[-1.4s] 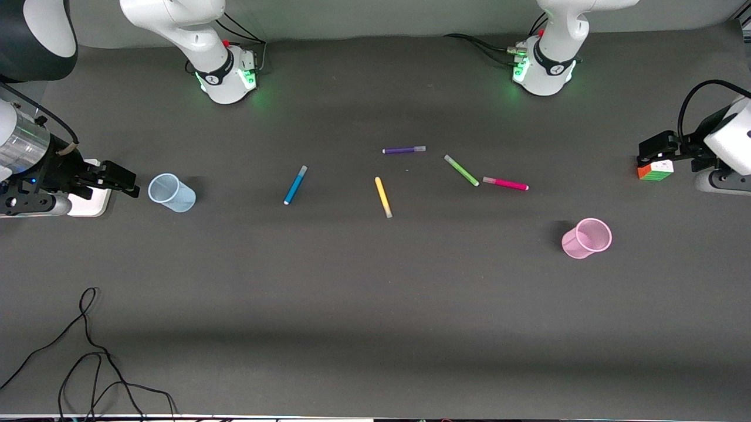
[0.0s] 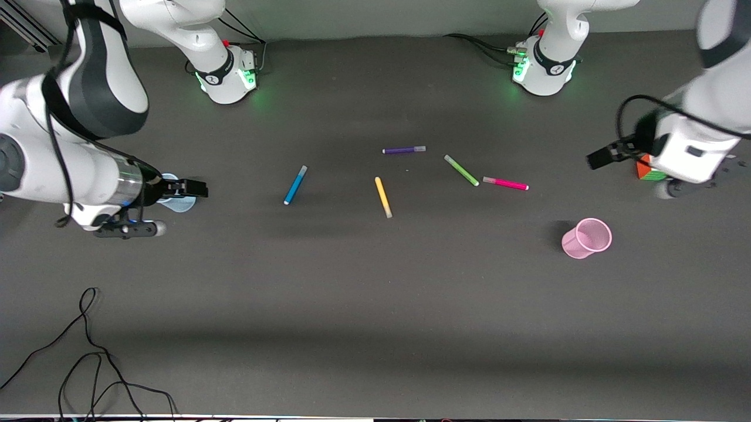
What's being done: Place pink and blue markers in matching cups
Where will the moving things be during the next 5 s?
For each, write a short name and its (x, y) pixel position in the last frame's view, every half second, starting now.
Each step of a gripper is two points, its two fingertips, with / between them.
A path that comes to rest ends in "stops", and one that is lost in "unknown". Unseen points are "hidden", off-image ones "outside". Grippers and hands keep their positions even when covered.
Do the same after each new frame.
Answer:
blue marker: (296, 185) (296, 185) (296, 185) (296, 185) (295, 185) (294, 184) (293, 185) (260, 191) (198, 203) (137, 215) (149, 198)
pink marker: (506, 184) (506, 184) (506, 184) (506, 184) (506, 184) (506, 184) (506, 184) (507, 186) (509, 189) (510, 192) (549, 191)
robot's left gripper: (592, 164)/(634, 147) (524, 157)/(548, 125) (519, 154)/(530, 119) (521, 173)/(528, 142) (499, 196)/(503, 168) (491, 202)/(494, 175) (490, 201)/(494, 174) (493, 201)/(497, 175) (493, 195)/(495, 185) (499, 193)/(500, 188) (534, 193)/(536, 187)
robot's right gripper: (169, 194)/(205, 192) (219, 192)/(251, 193) (259, 190)/(286, 196) (266, 190)/(291, 198) (275, 193)/(289, 197) (278, 194)/(289, 198) (282, 196)/(287, 197) (256, 201)/(262, 202) (187, 208)/(194, 208) (120, 223)/(127, 222) (139, 206)/(146, 205)

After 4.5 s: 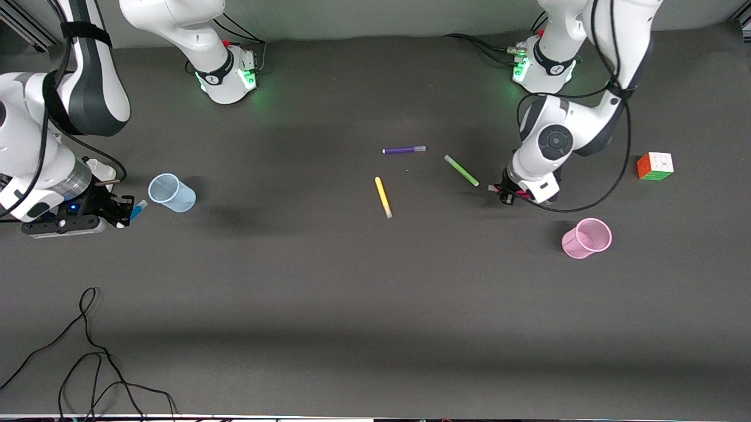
blue marker: (133, 216) (150, 197) (151, 191) (155, 193) (164, 195) (169, 196) stops
pink marker: (510, 192) (551, 191) (615, 186) (628, 183) (609, 203) (598, 217) (592, 225) (587, 234) stops
robot's left gripper: (500, 193)/(501, 188) (537, 192)/(540, 186) (604, 178)/(611, 173) (622, 169)/(629, 169) (612, 192)/(620, 192) (586, 204)/(593, 204) (583, 207)/(601, 207) (598, 211)/(636, 211) (626, 210)/(672, 209) (631, 191)/(679, 190) (622, 172)/(671, 172)
robot's right gripper: (120, 223)/(127, 222) (140, 204)/(147, 203) (142, 196)/(149, 195) (145, 196)/(151, 195) (145, 195)/(159, 194) (123, 195)/(157, 192) (106, 192)/(146, 187) (104, 203)/(145, 198) (92, 200)/(136, 194) (85, 202)/(130, 198) (100, 198)/(142, 193)

